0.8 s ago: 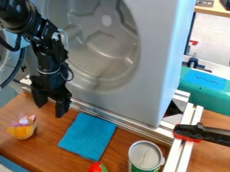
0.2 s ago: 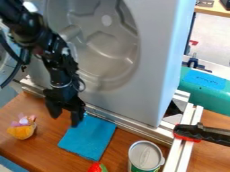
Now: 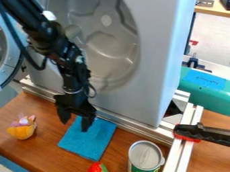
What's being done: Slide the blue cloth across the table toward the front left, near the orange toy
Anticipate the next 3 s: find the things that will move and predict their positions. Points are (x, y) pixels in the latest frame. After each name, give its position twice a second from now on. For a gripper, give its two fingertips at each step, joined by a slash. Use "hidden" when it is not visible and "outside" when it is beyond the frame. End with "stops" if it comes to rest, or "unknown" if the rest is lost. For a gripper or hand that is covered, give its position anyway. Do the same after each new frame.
blue cloth: (88, 136) (88, 136) (84, 140) (64, 153) (52, 159) (55, 154) (57, 151)
black robot gripper: (64, 123)/(84, 131) (77, 127)/(96, 136) (74, 135)/(92, 145) (55, 144)/(73, 156) (44, 147)/(61, 160) (44, 143)/(63, 155) (43, 140)/(63, 151)

